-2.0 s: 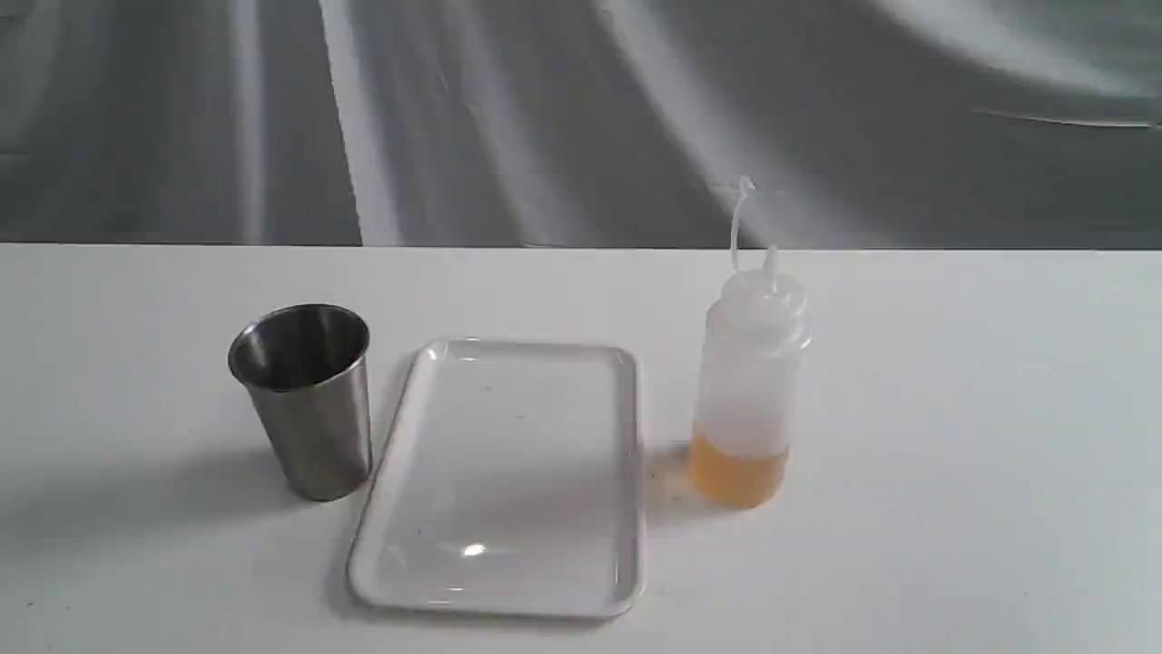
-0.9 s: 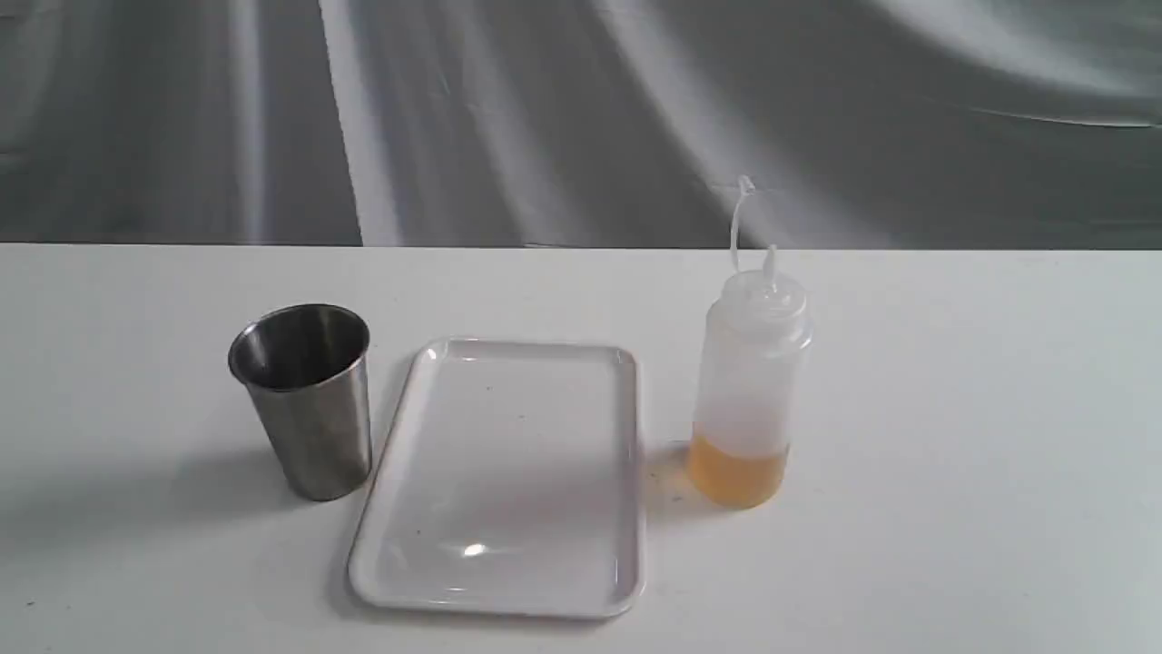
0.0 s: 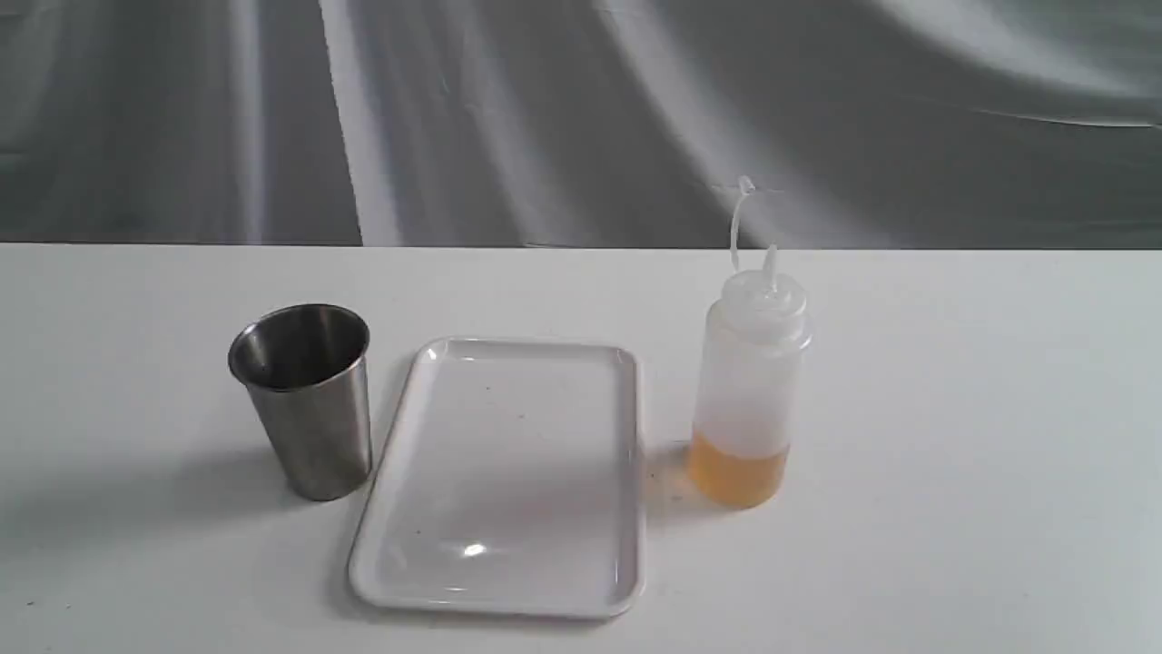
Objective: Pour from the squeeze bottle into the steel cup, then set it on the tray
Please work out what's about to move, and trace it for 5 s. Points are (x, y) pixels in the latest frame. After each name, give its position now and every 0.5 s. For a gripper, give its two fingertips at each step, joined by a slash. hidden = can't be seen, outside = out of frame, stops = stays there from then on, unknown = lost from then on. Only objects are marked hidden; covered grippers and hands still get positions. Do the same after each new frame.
robot's right gripper: outside outside outside outside outside outside outside outside outside (897, 114)/(897, 114) (936, 155)/(936, 155)

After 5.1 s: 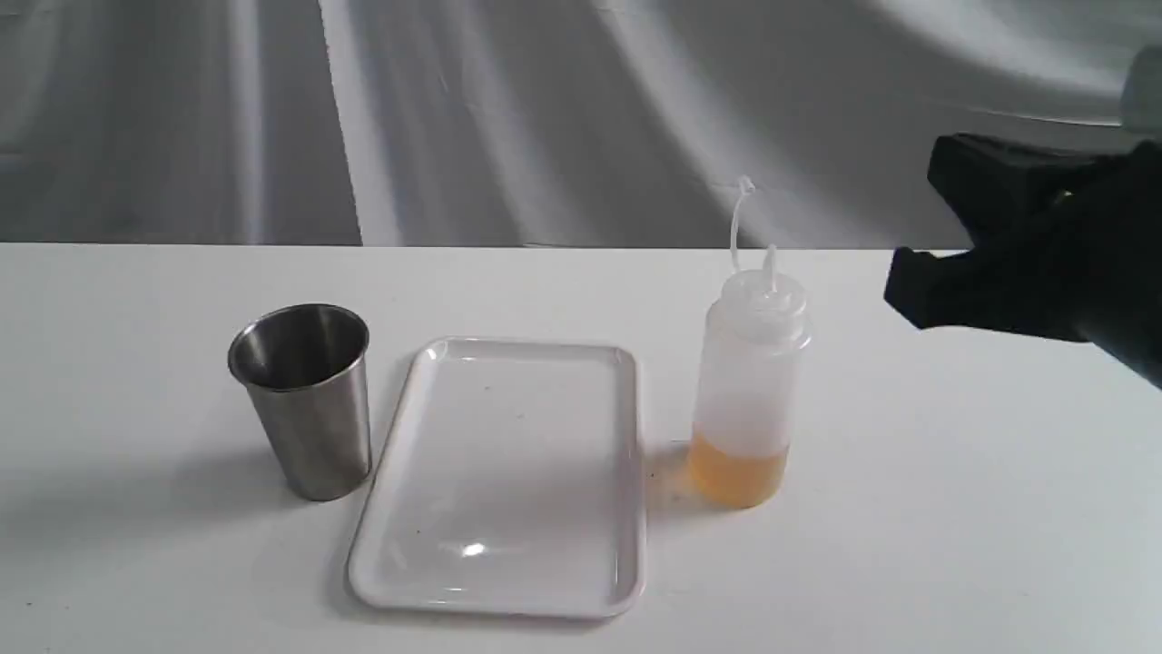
robot's right gripper: (950, 162)/(950, 162) (915, 287)/(915, 287) (801, 410)/(801, 410) (703, 491)/(830, 422) (712, 454)/(851, 393) (713, 460)/(847, 409) (687, 433)/(815, 389) (689, 428)/(810, 388) (681, 419)/(797, 381) (673, 444)/(785, 403) (663, 422)/(773, 383)

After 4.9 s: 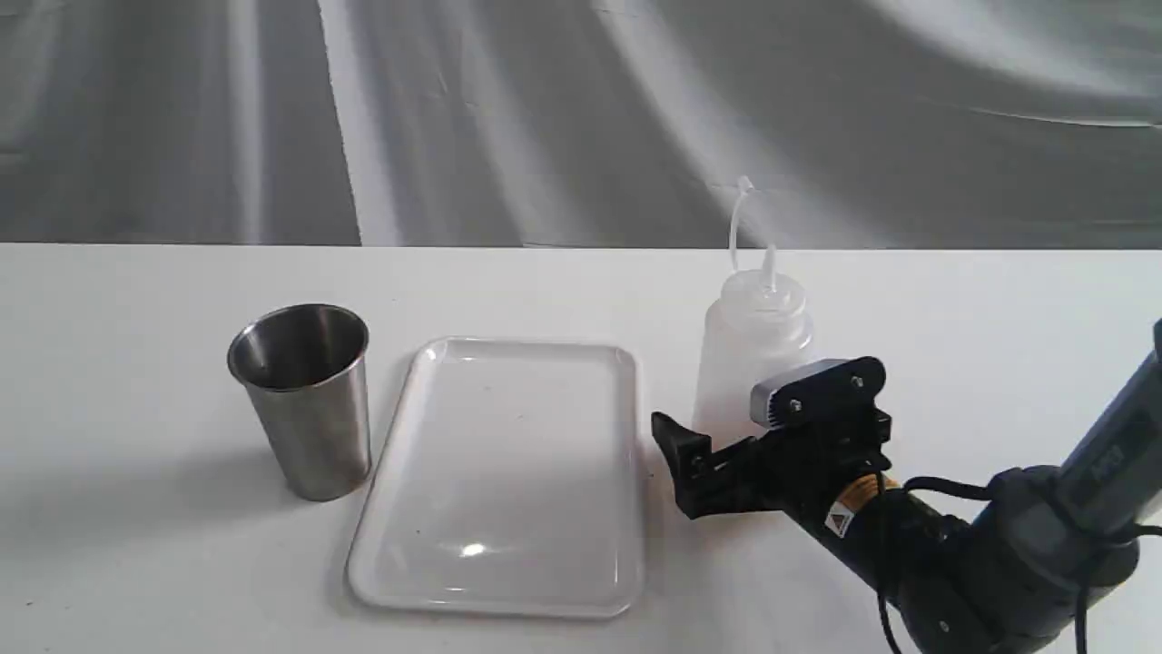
translucent squeeze bottle with amber liquid: (748, 387) (746, 375) (744, 364) (754, 314) (817, 126) (893, 12) (948, 0) (755, 15) (527, 116) (463, 207) (456, 245)
robot's right gripper: (662, 426)/(772, 385) (658, 404)/(768, 368) (678, 398)/(752, 374) (682, 335)/(759, 312) (733, 157)/(829, 127) (806, 19)/outside outside (659, 55)/outside (515, 204)/(601, 134) (500, 292)/(564, 211) (502, 326)/(547, 236)

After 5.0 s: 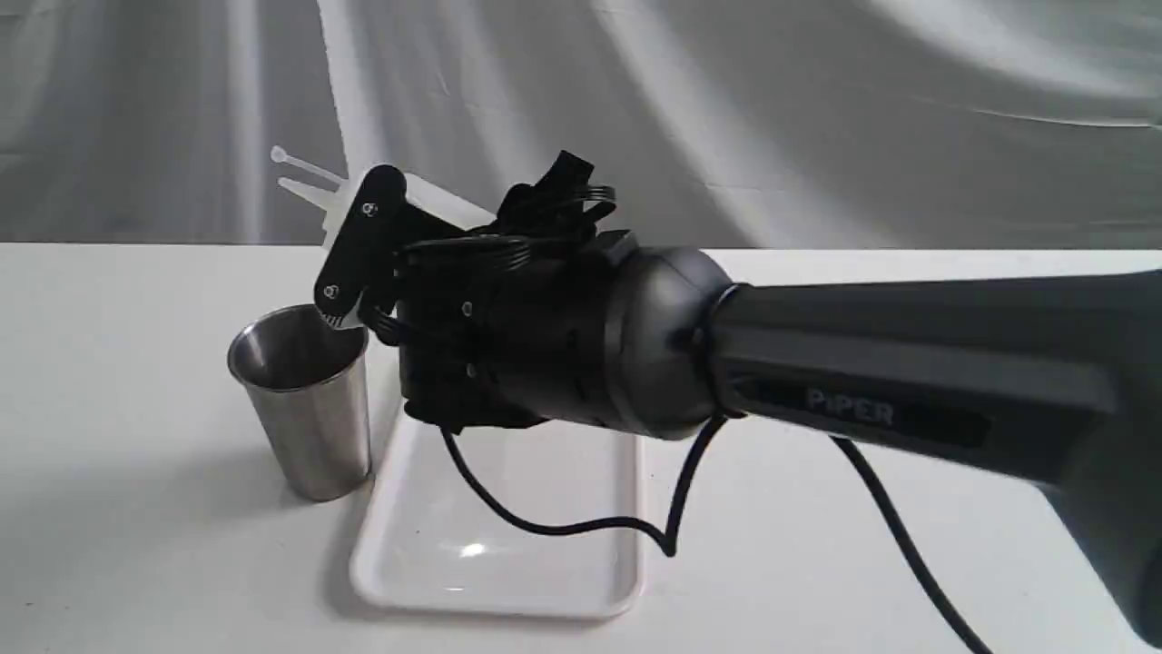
translucent squeeze bottle with amber liquid: (456, 245) (460, 241) (462, 237) (466, 233) (471, 229) (477, 225) (483, 223) (481, 203) (472, 178) (476, 186) (481, 194)
robot's right gripper: (502, 326)/(547, 236) (513, 314)/(547, 220) (515, 312)/(549, 217) (522, 295)/(544, 197) (533, 278)/(536, 176) (543, 259)/(535, 160) (541, 255)/(520, 159) (541, 228)/(509, 135) (533, 188)/(486, 99) stops

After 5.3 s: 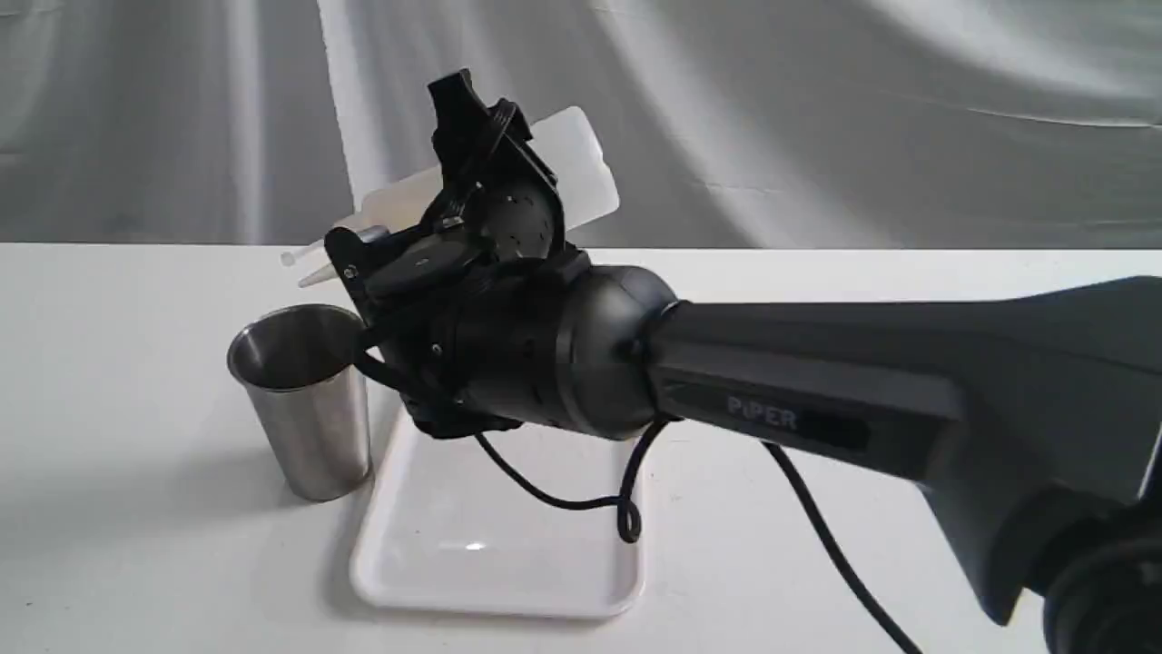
translucent squeeze bottle with amber liquid: (483, 198) (464, 177) (451, 139) (496, 93) (587, 106) (657, 127) (680, 159) (640, 213) (587, 267) (537, 314) (496, 362)
robot's right gripper: (543, 217)/(504, 126) (524, 253)/(526, 155) (489, 205)/(540, 115) (472, 151)/(547, 66) (533, 178)/(615, 95) (587, 204)/(680, 140) (610, 194)/(708, 156) (560, 260)/(650, 224) (512, 306)/(593, 270) (471, 370)/(547, 332) (431, 411)/(503, 364)

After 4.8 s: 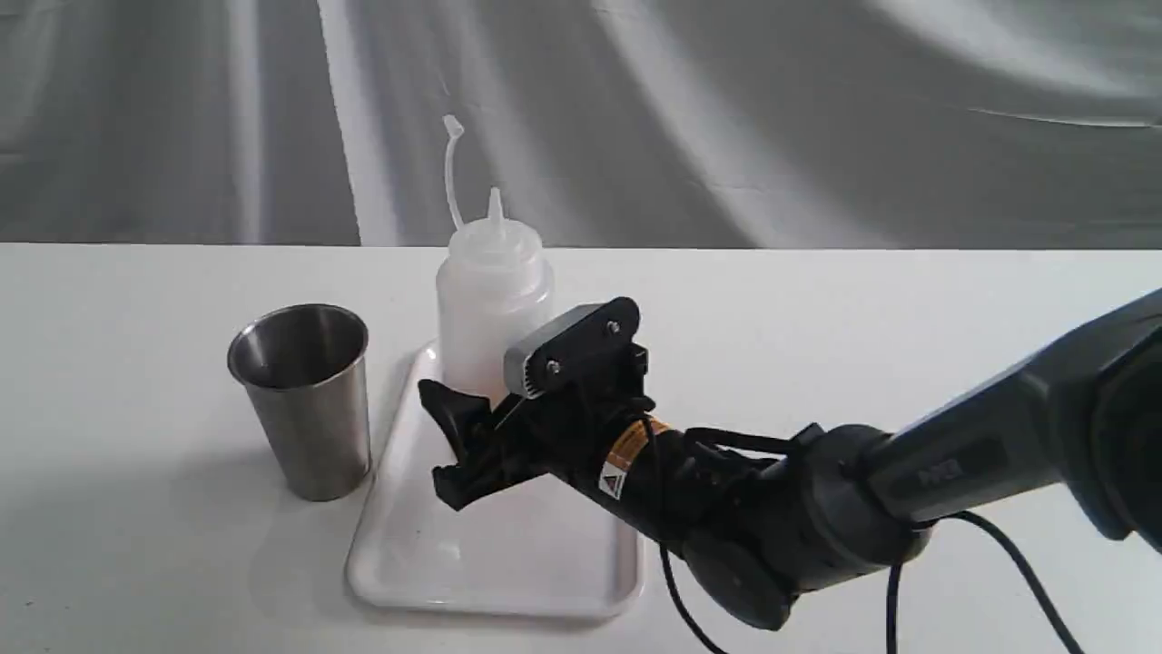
translucent squeeze bottle with amber liquid: (497, 347) (493, 391) (491, 405) (486, 407) stops
robot's right gripper: (432, 393)/(507, 347) (435, 441)/(506, 394) (433, 451)/(503, 402) (430, 452)/(499, 404) (422, 458)/(507, 400) (412, 469)/(520, 403) (448, 505)/(558, 414) (515, 481)/(643, 378) (644, 404)/(671, 378) (845, 464)/(845, 464) (973, 477)/(973, 477)

